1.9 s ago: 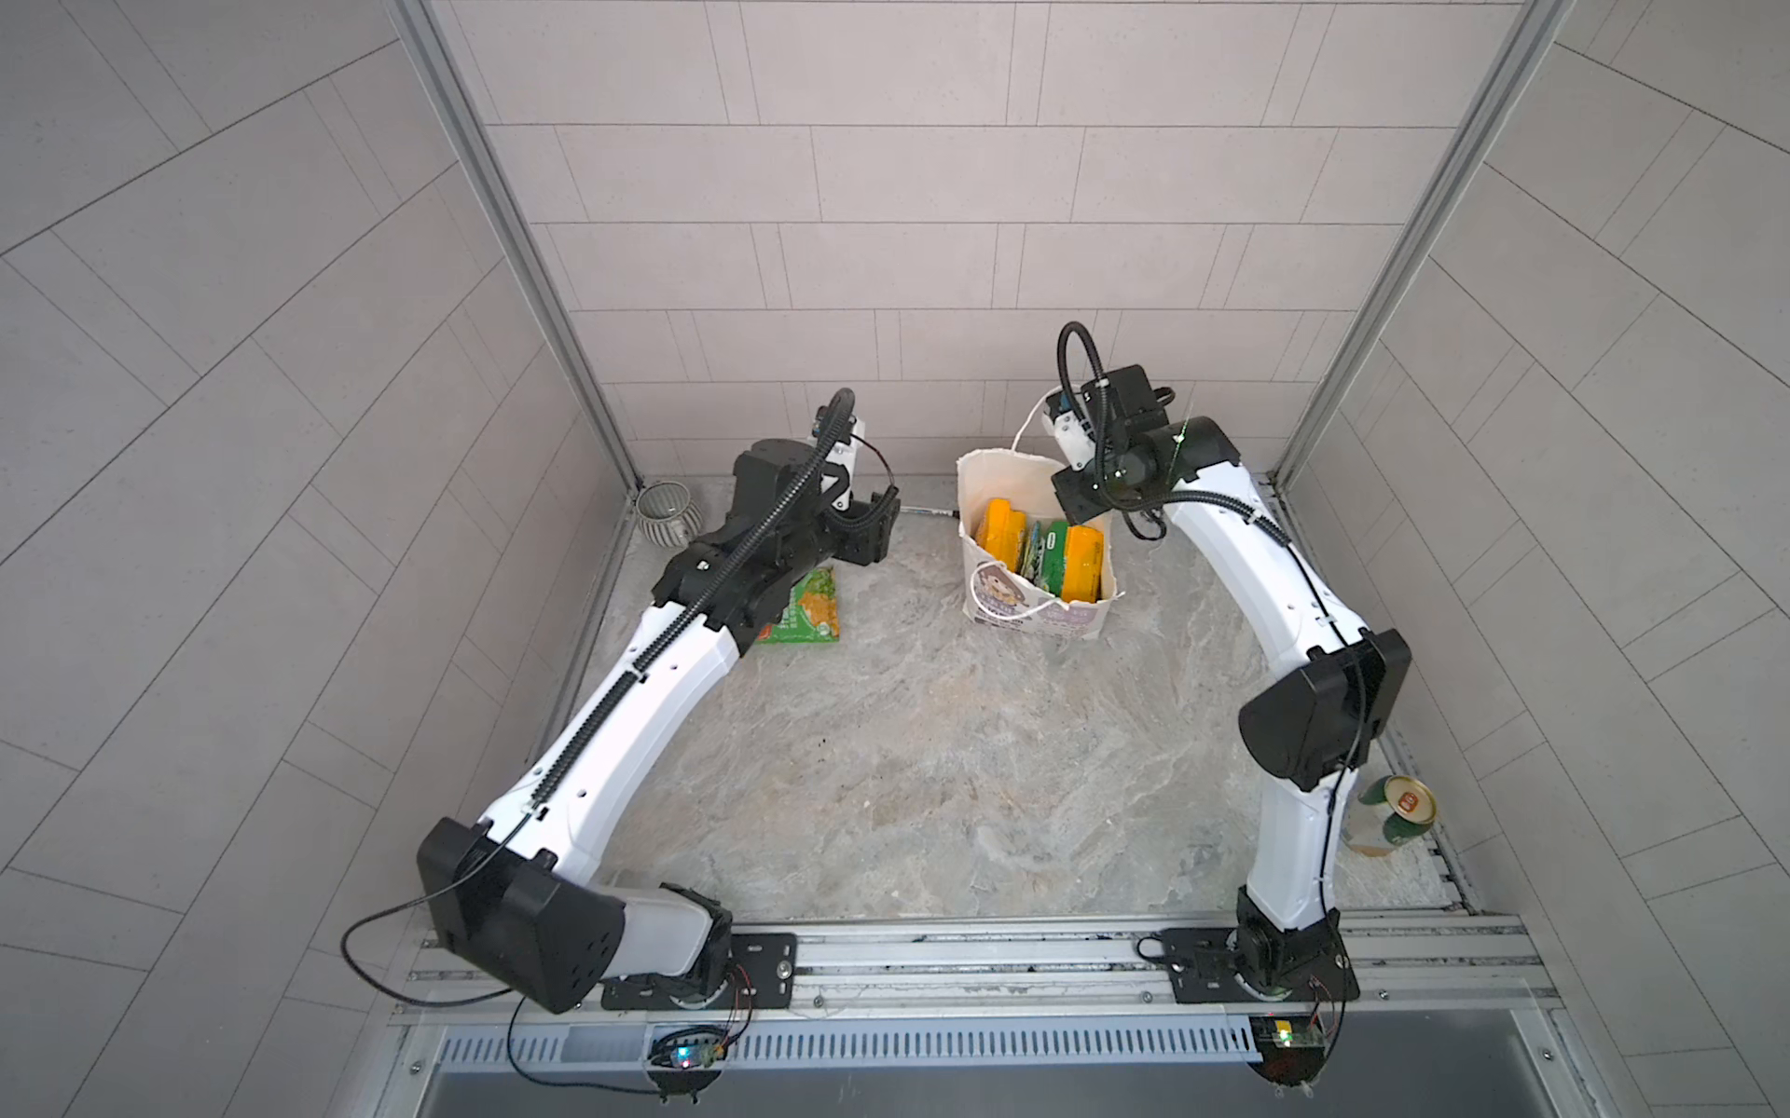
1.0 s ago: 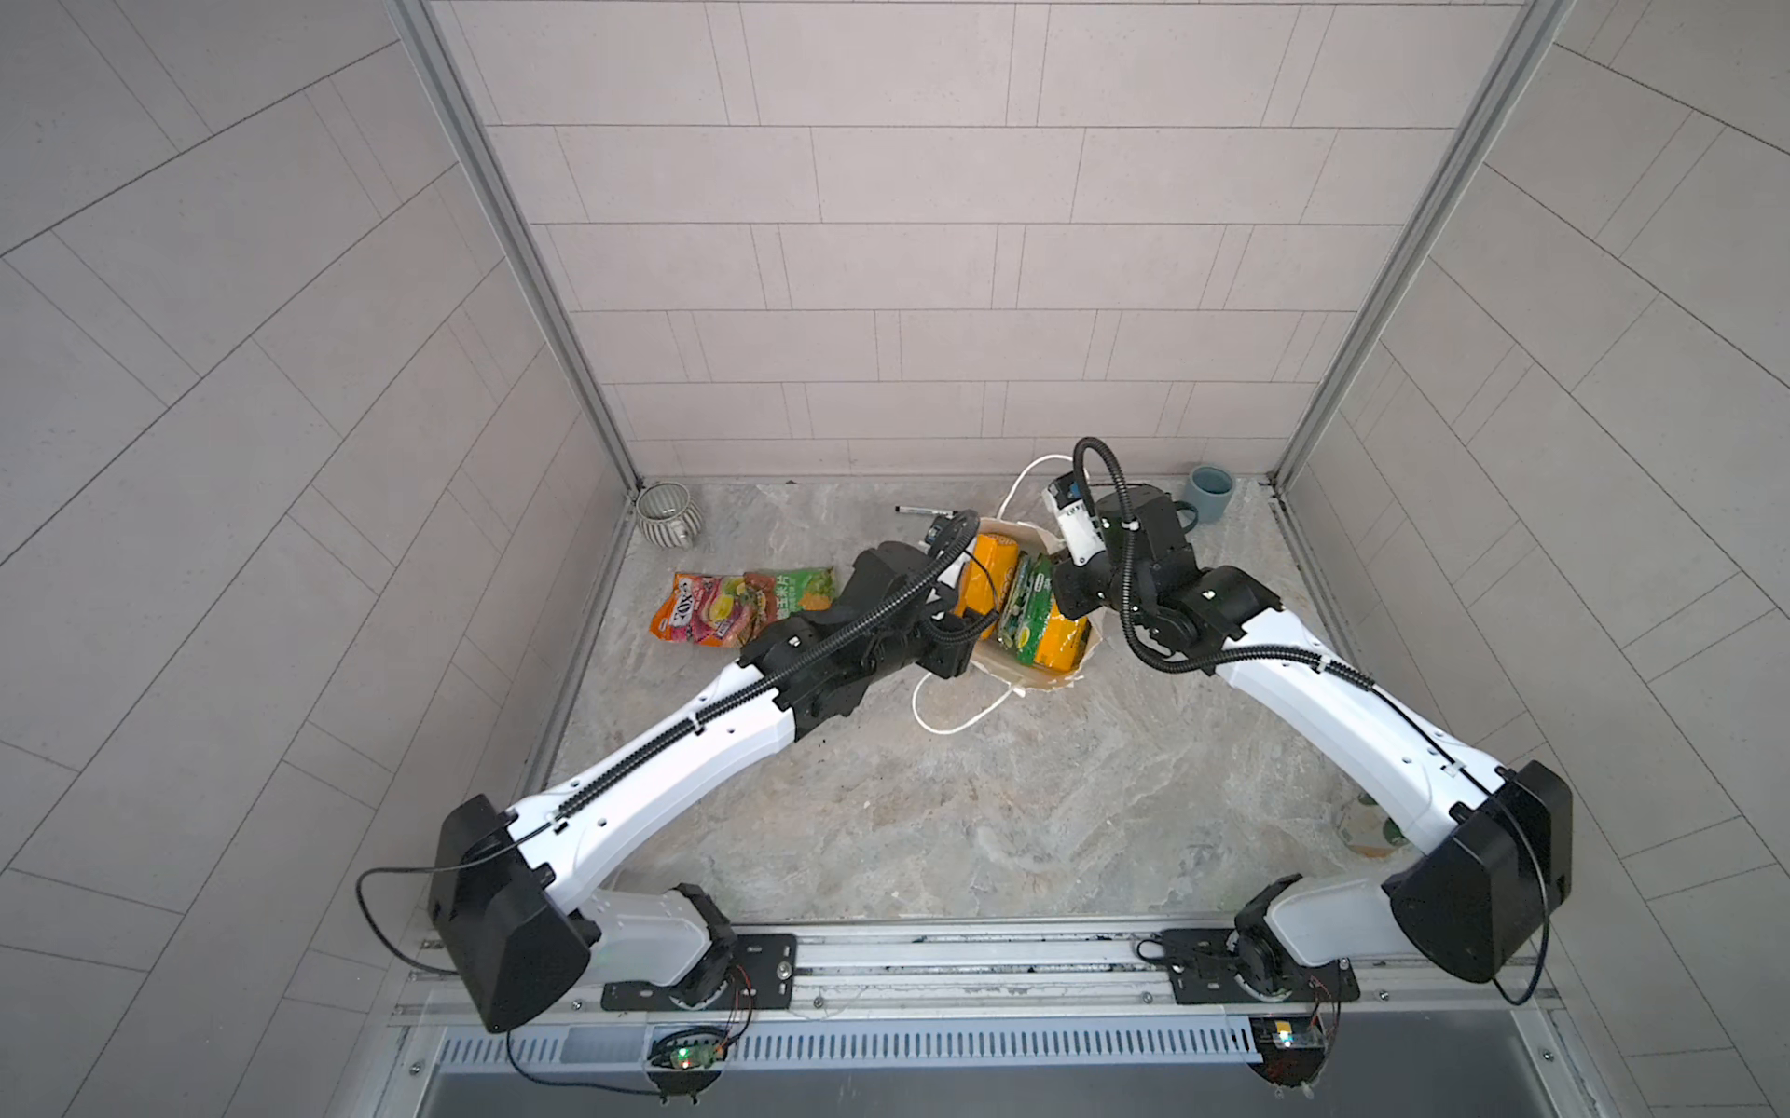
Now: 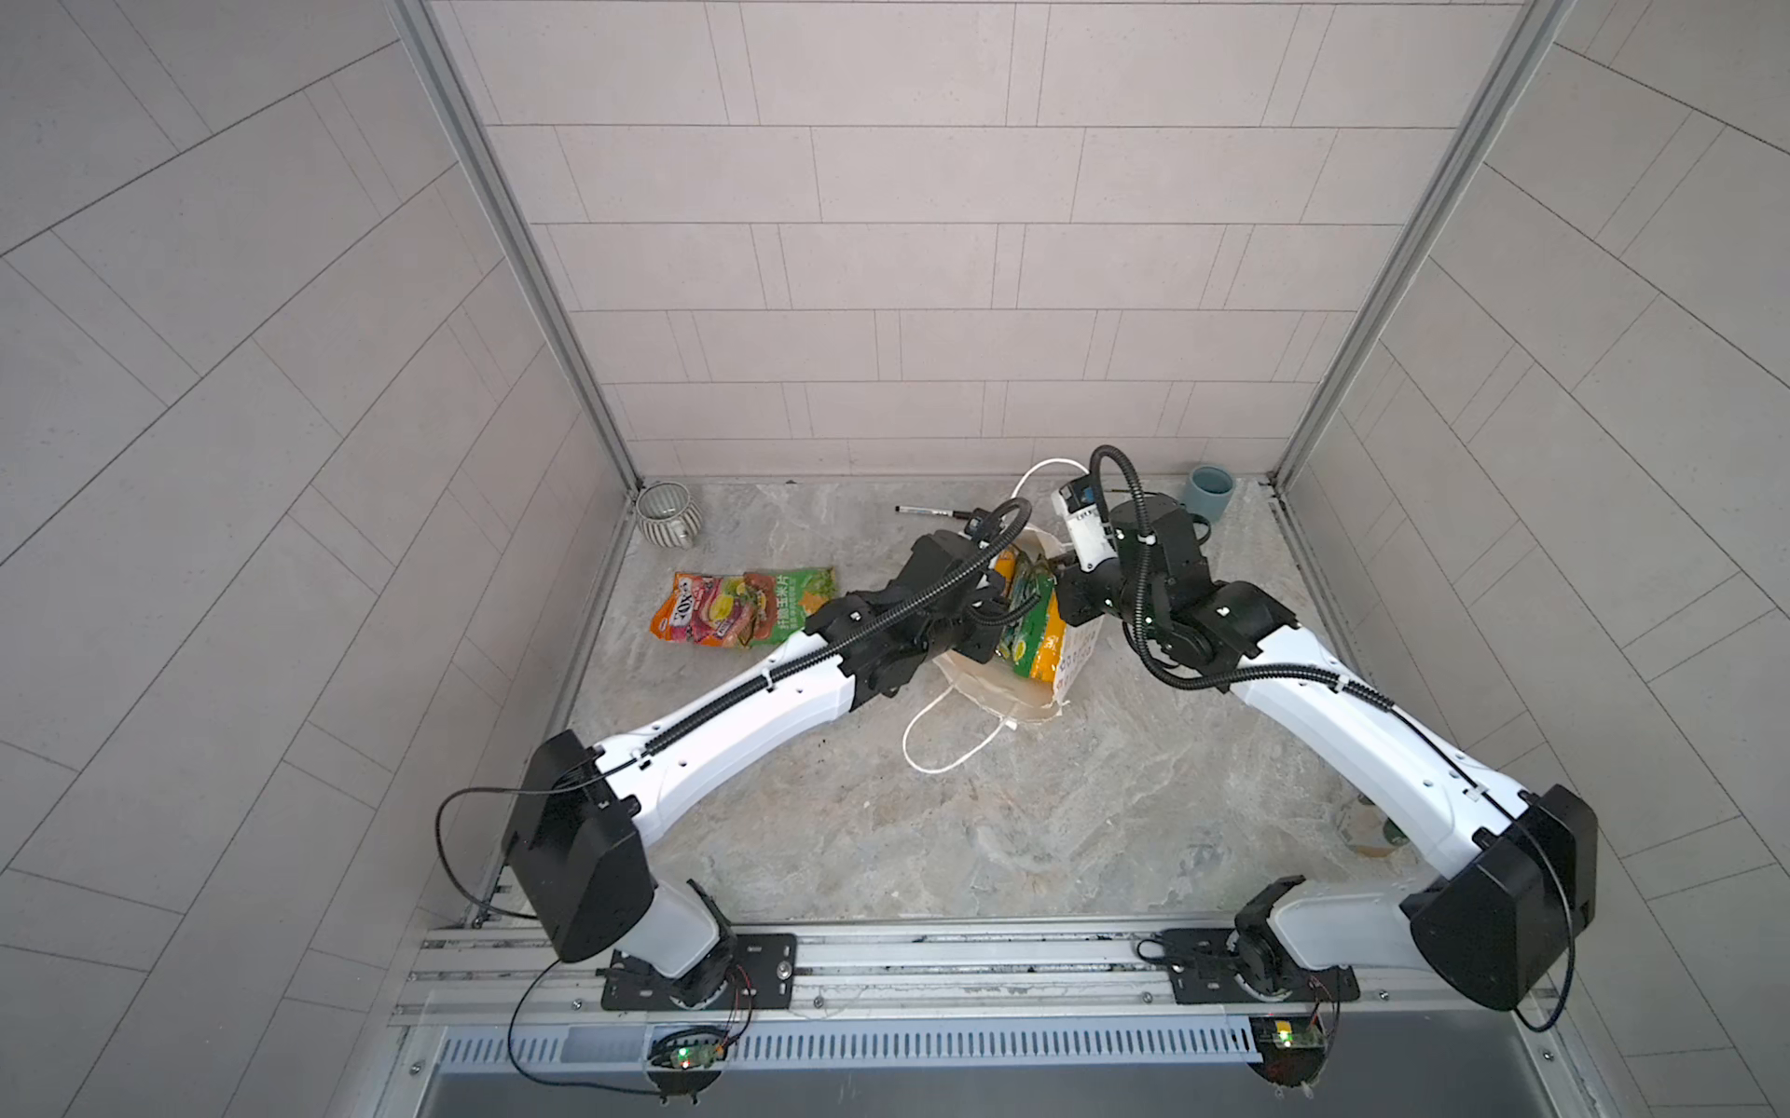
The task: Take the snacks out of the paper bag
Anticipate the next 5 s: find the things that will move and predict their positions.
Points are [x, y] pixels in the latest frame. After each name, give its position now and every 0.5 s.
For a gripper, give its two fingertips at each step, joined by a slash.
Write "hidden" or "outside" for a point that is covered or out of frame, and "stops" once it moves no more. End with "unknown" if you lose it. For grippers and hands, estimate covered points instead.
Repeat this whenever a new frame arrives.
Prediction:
green Fox's candy packet: [1026, 626] [1026, 623] [1026, 620] [1026, 620] [1026, 618] [1026, 618] [1023, 616] [1016, 610] [1001, 602] [936, 600] [860, 594]
left gripper: [1038, 587]/[1015, 620] [1046, 609]/[1012, 620] [1043, 618]/[1012, 612] [1043, 618]/[1012, 612] [1037, 616]/[1020, 612] [1033, 615]/[1024, 612] [1032, 610]/[1024, 607] [1030, 598]/[1022, 597] [1014, 584]/[1006, 588] [934, 577]/[927, 582] [850, 570]/[844, 575]

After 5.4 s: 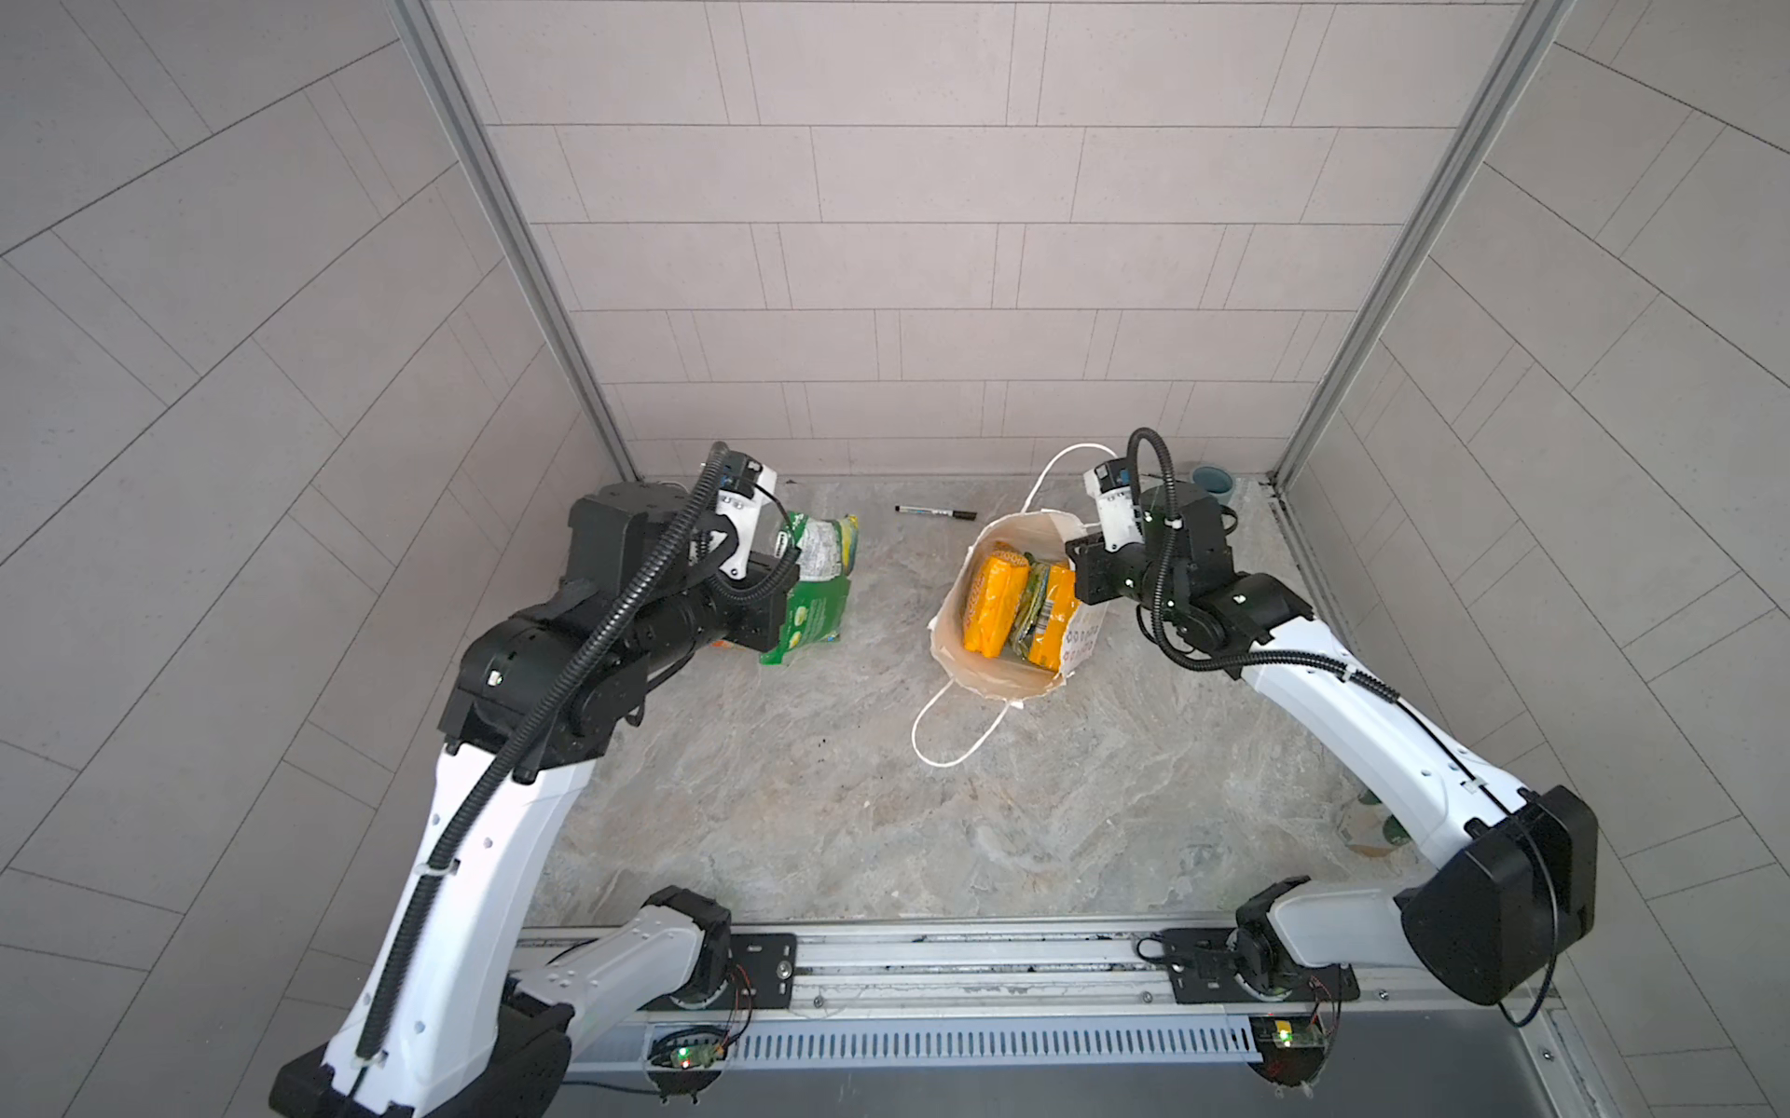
green Fox's candy packet: [808, 584] [719, 609] [709, 647] [699, 685] [694, 709] [708, 683] [715, 671] [719, 675] [719, 690] stops
left gripper: [800, 562]/[794, 567] [733, 607]/[724, 609] [730, 635]/[721, 636] [727, 664]/[718, 663] [729, 683]/[720, 681] [747, 669]/[738, 666] [756, 665]/[748, 662] [760, 667]/[748, 664] [772, 661]/[740, 656] [781, 644]/[741, 638] [852, 636]/[814, 632]

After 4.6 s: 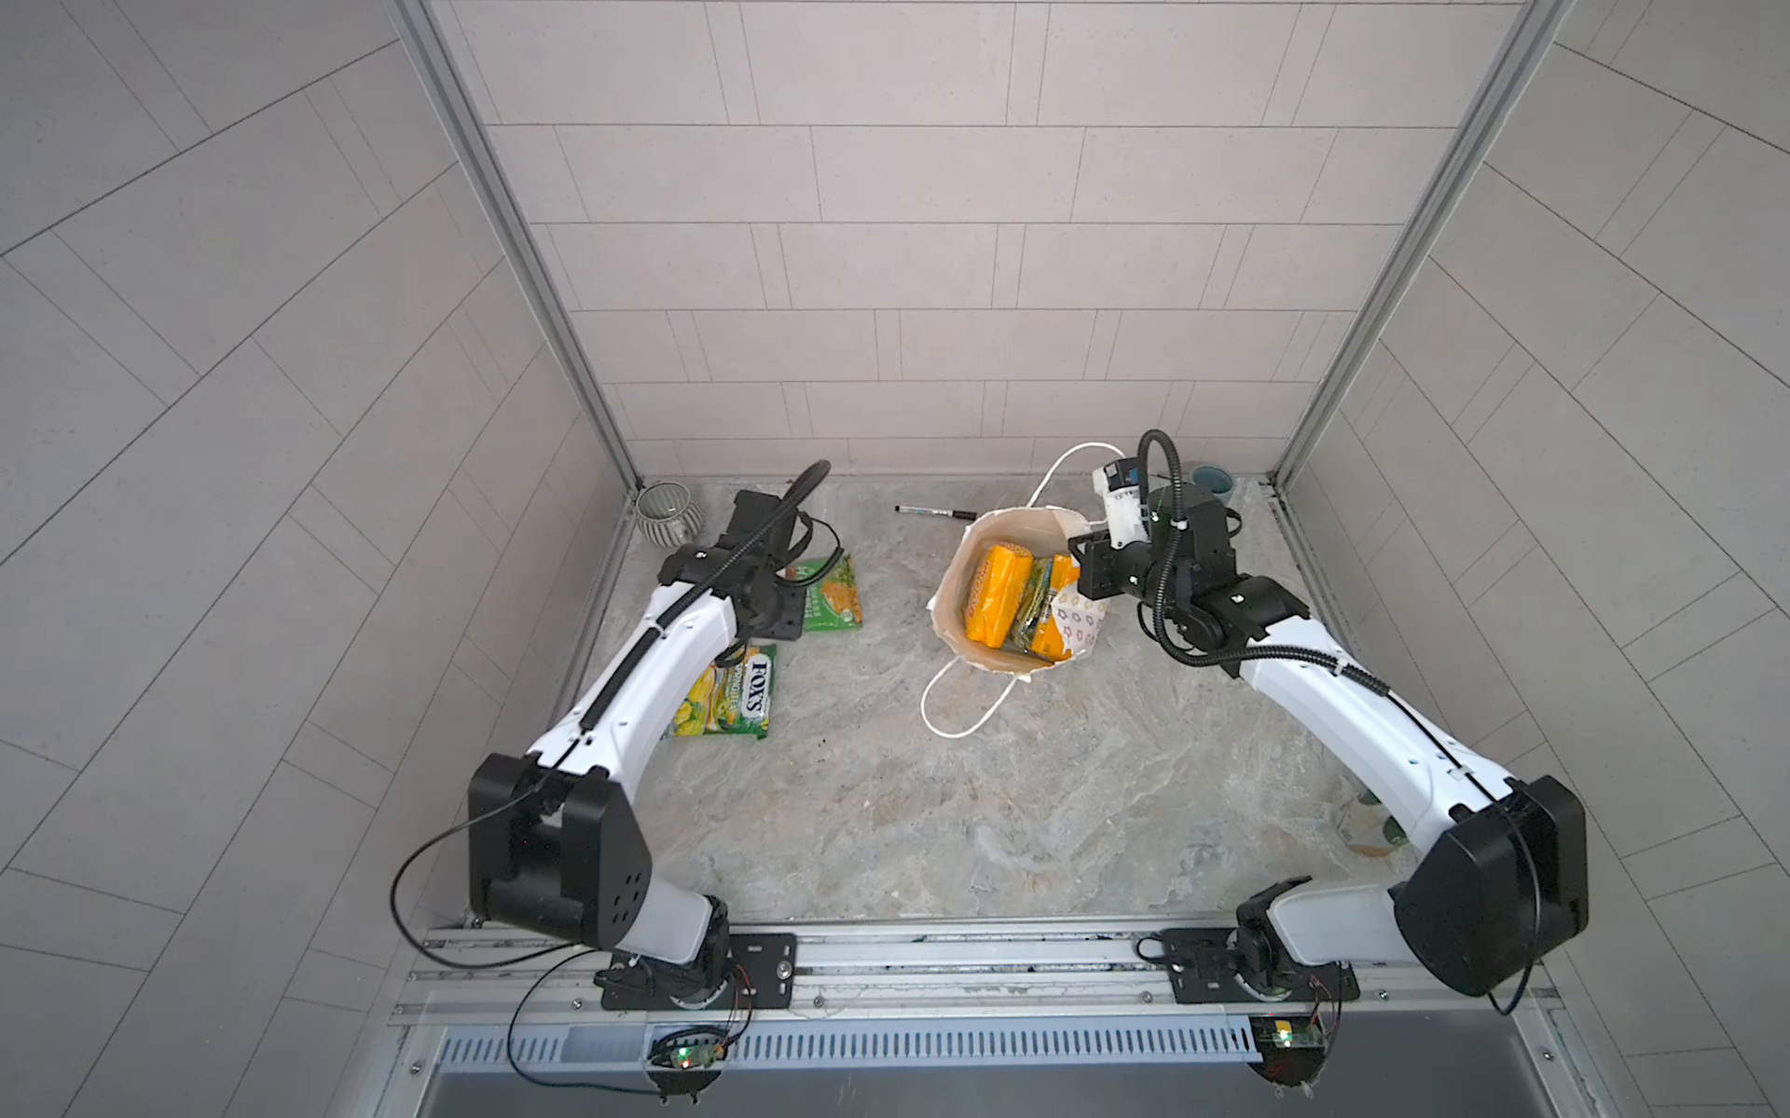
left gripper: [783, 640]/[741, 634] [870, 635]/[832, 632] [957, 631]/[922, 629] [1043, 626]/[1012, 626] [1043, 622]/[1012, 617] [1045, 619]/[1015, 614] [1048, 617]/[1019, 611] [1044, 616]/[1020, 610] [1040, 614]/[1023, 609] [1035, 610]/[1026, 607] [1034, 599]/[1025, 598]

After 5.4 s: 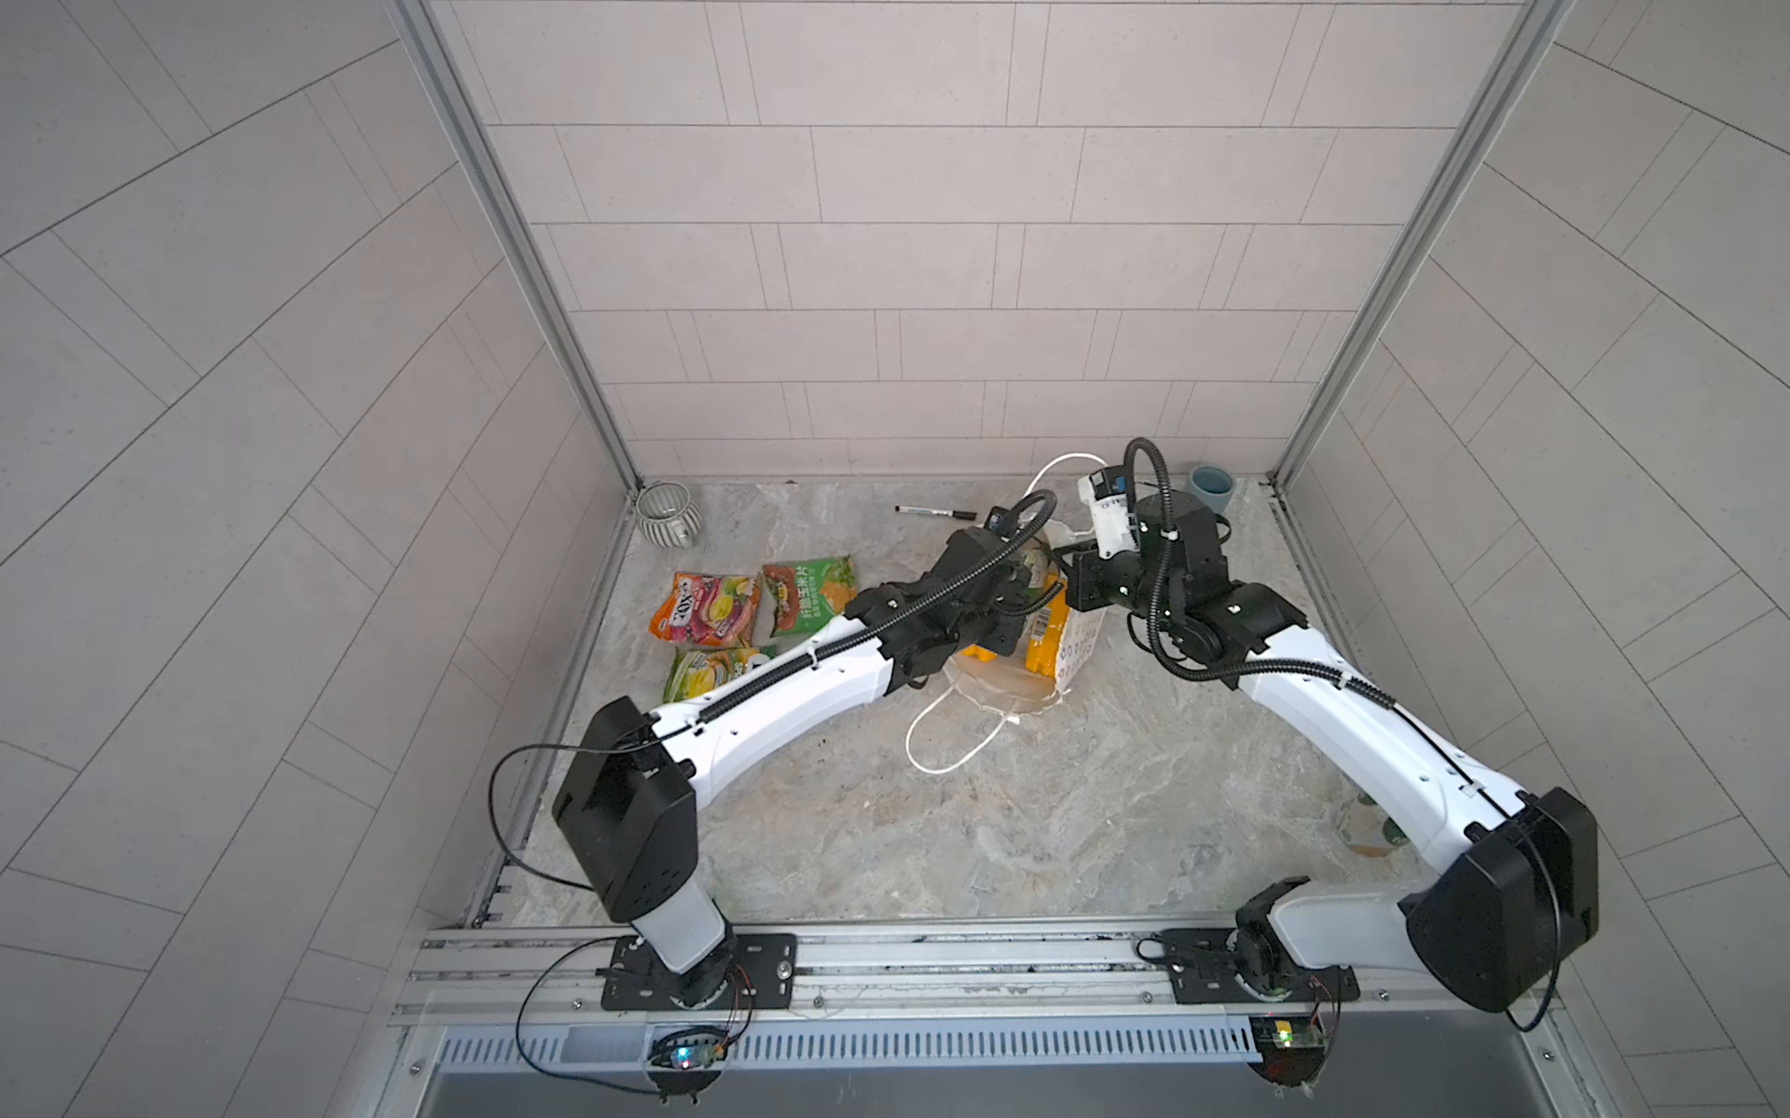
white paper bag: [1015, 618] [1018, 623] [1018, 620] [1020, 614] [1026, 596] [1033, 576] stops
green Fox's candy packet: [1021, 590] [1008, 571] [1001, 579] [993, 585] [935, 551] [862, 522] [833, 595] [822, 671] stops
orange snack packet: [998, 615] [1004, 623] [1005, 623] [1007, 619] [1010, 607] [1015, 591] [1019, 582] stops
orange snack packet: [1046, 626] [1047, 626] [1049, 623] [1051, 620] [1056, 610] [1060, 595] [1061, 589] stops
left gripper: [1032, 593]/[1024, 593] [1004, 593]/[996, 598] [988, 607]/[980, 612] [964, 609]/[956, 617] [920, 570]/[913, 579] [867, 543]/[860, 551] [849, 609]/[841, 611] [847, 668]/[839, 665] [853, 676]/[845, 674] [855, 679]/[842, 674] [869, 670]/[837, 662]
right gripper: [1057, 553]/[1063, 562] [1061, 553]/[1066, 562] [1064, 553]/[1070, 561] [1072, 549]/[1078, 557] [1083, 537]/[1089, 545] [1096, 524]/[1101, 533] stops

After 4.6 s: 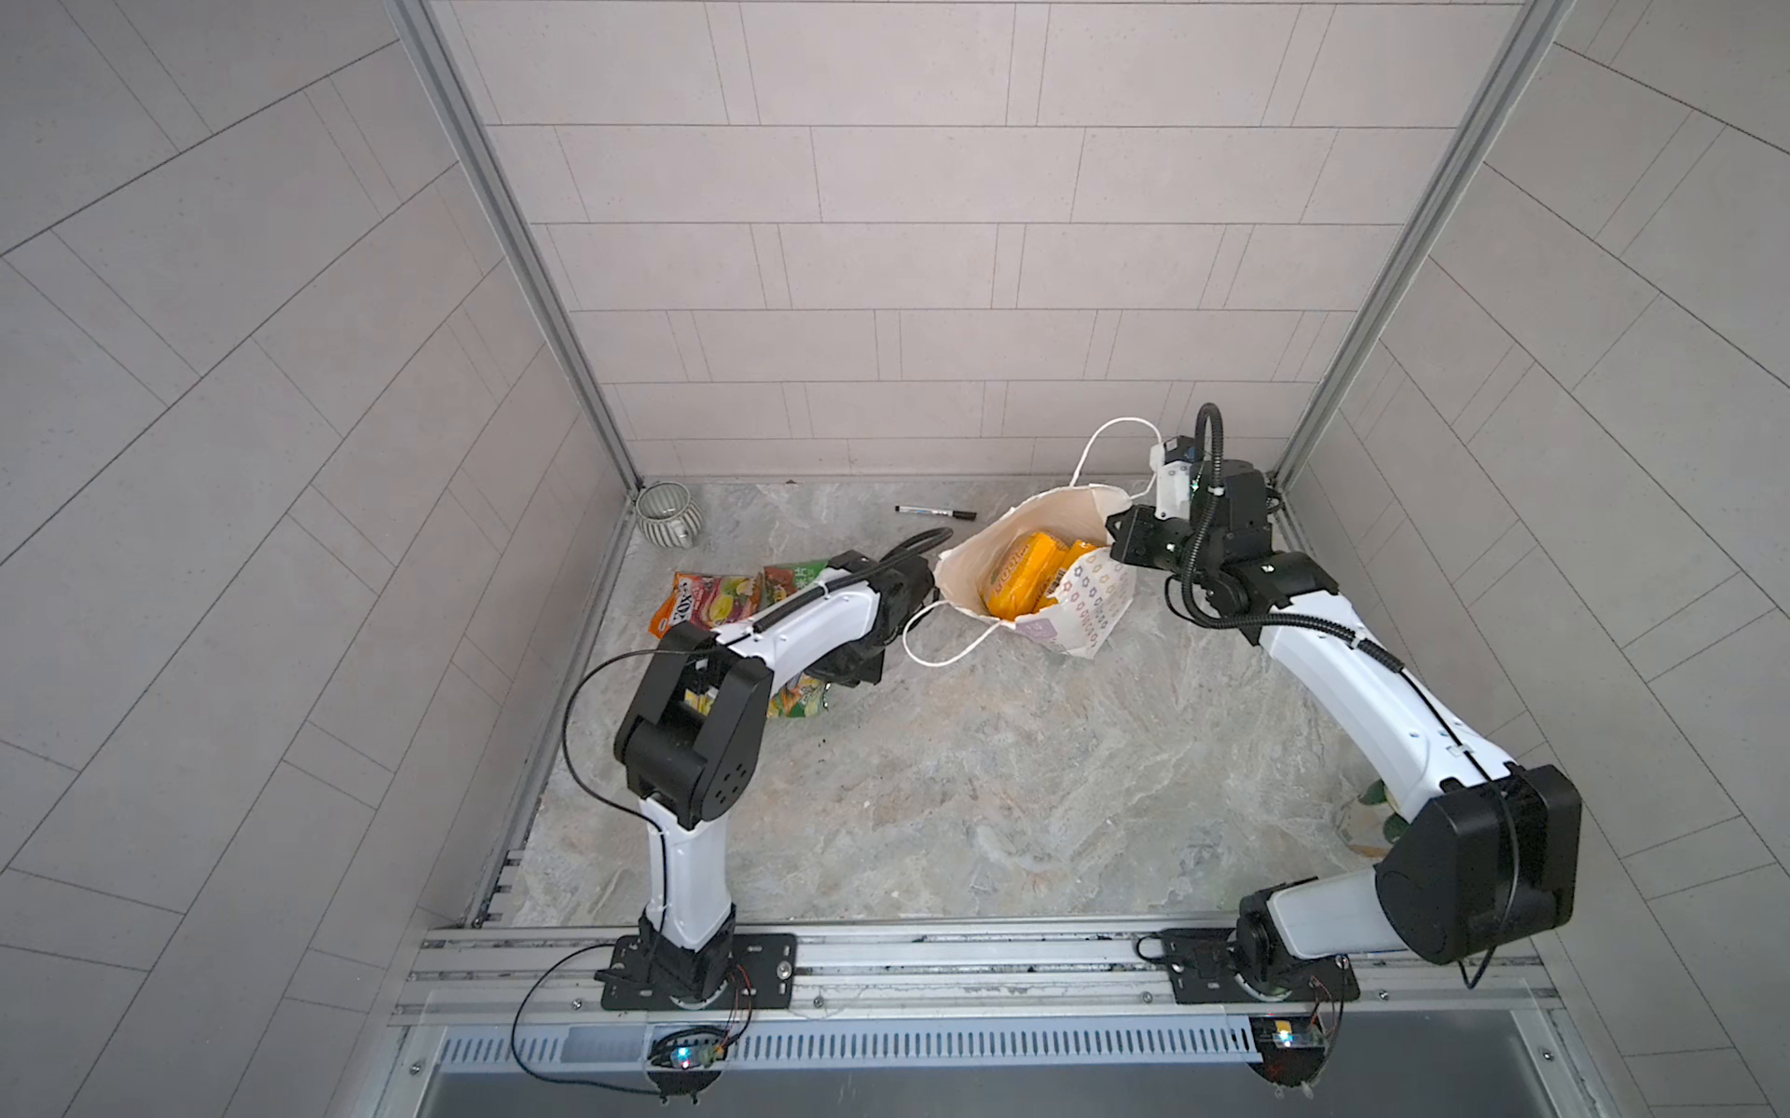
white paper bag: [1041, 573] [1041, 573] [1041, 573] [1041, 573] [1041, 573] [1041, 573] [1023, 596] [1012, 609] [1019, 605] [1033, 595] [1036, 593]
orange snack packet: [1066, 581] [1066, 581] [1066, 581] [1066, 581] [1066, 581] [1066, 581] [1052, 599] [1043, 609] [1047, 605] stops
left gripper: [856, 679]/[842, 674] [873, 668]/[836, 660] [879, 601]/[844, 596] [881, 551]/[850, 548] [867, 570]/[845, 567] [856, 587]/[836, 584] [891, 573]/[873, 586] [954, 582]/[933, 596] [1026, 605]/[996, 599] [1040, 595]/[1007, 581] [1039, 593]/[1009, 578]
right gripper: [1108, 520]/[1113, 528] [1108, 520]/[1113, 528] [1108, 520]/[1113, 528] [1108, 520]/[1113, 528] [1108, 520]/[1113, 528] [1108, 520]/[1113, 528] [1081, 543]/[1087, 551] stops

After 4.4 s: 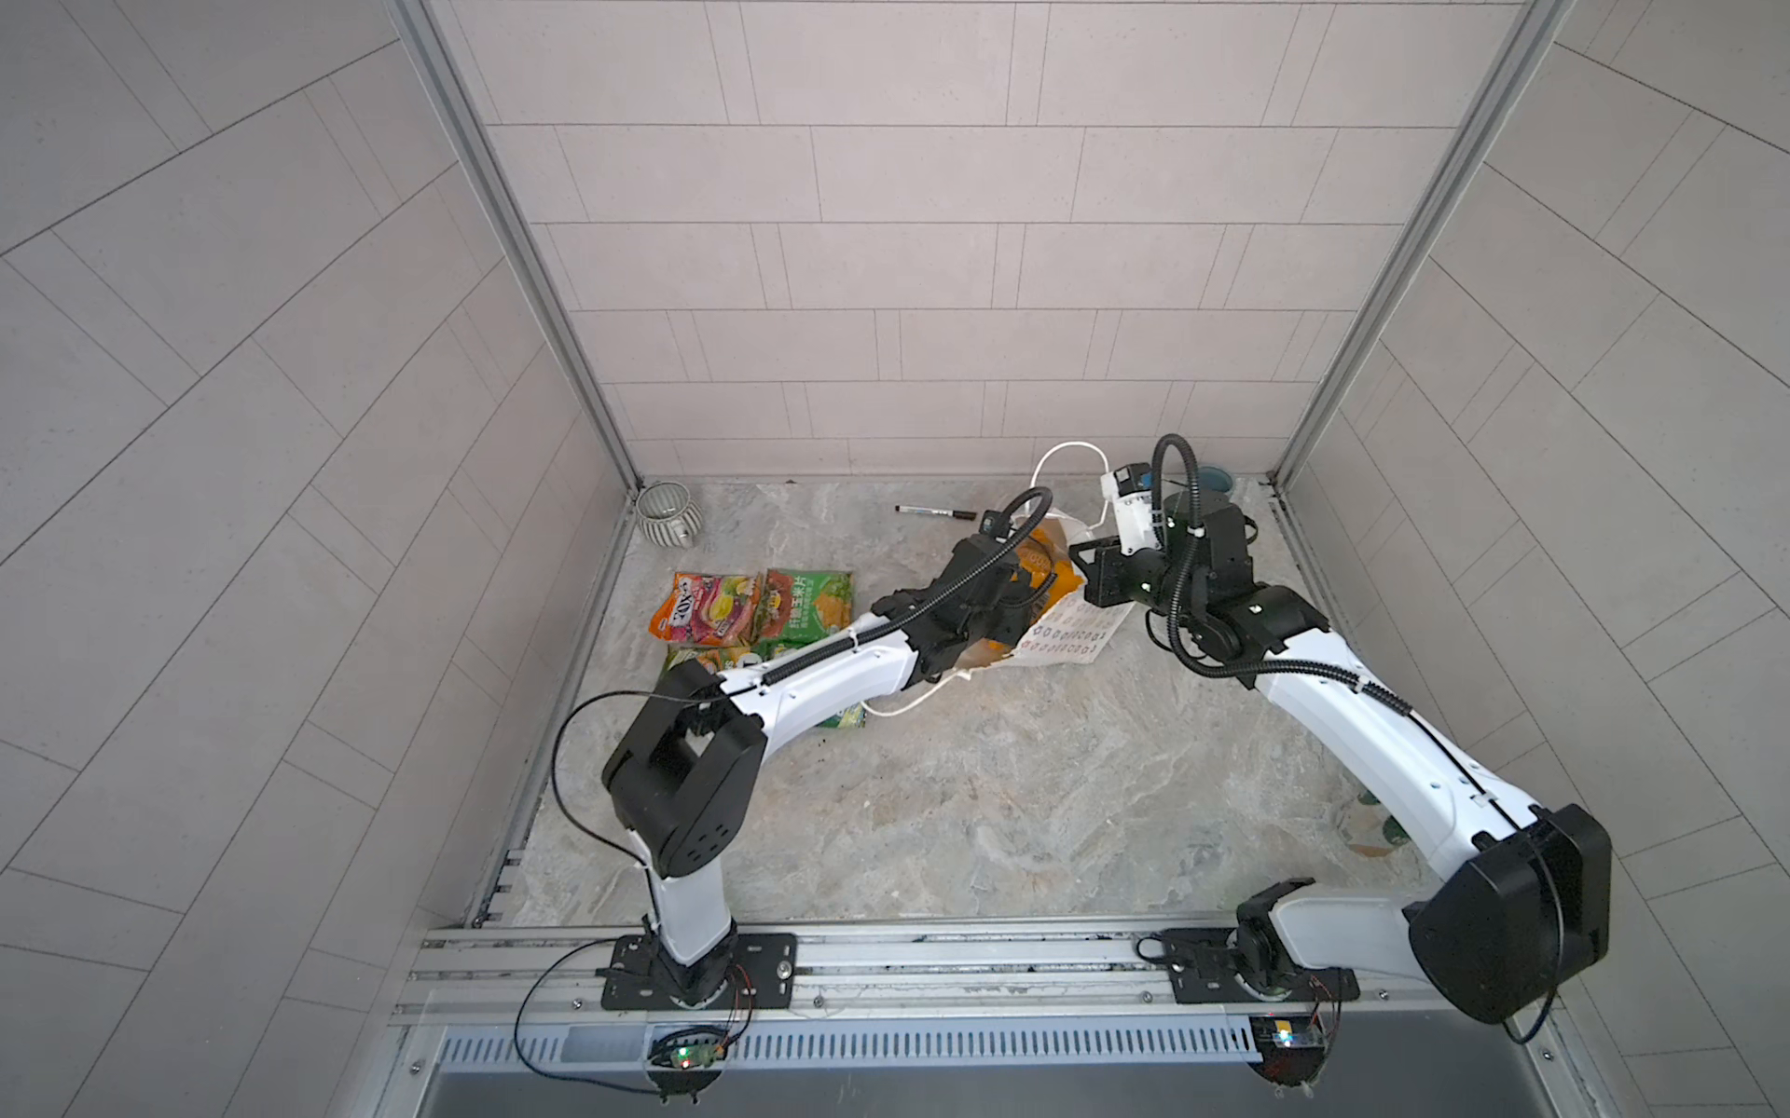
white paper bag: [1032, 595] [1035, 593] [1038, 591] [1041, 590] [1041, 590] [1049, 585] [1057, 577] [1066, 570] [1077, 563] [1093, 550] [1109, 542]
orange snack packet: [1018, 590] [1020, 589] [1022, 588] [1024, 587] [1024, 587] [1028, 576] [1029, 566] [1031, 551] [1032, 515] [955, 468] [879, 511]
orange snack packet: [1052, 595] [1053, 593] [1054, 591] [1054, 590] [1054, 590] [1061, 590] [1066, 586] hidden hidden [1116, 565] [1120, 560]
left gripper: [1041, 595]/[1007, 581] [1040, 593]/[1009, 578] [1038, 591]/[1011, 575] [1037, 589]/[1013, 573] [1032, 584]/[1018, 573] [1039, 570]/[1025, 559] [1042, 557]/[1028, 547] [1037, 542]/[1025, 532] [1028, 513]/[1016, 503] [945, 474]/[937, 464] [871, 514]/[864, 502]
right gripper: [1071, 548]/[1077, 556] [1073, 546]/[1079, 554] [1075, 544]/[1081, 552] [1077, 542]/[1082, 551] [1077, 542]/[1082, 551] [1083, 536]/[1089, 544] [1090, 530]/[1096, 539] [1102, 525]/[1108, 534] [1122, 520]/[1126, 528] [1146, 505]/[1146, 517] [1171, 483]/[1164, 506]

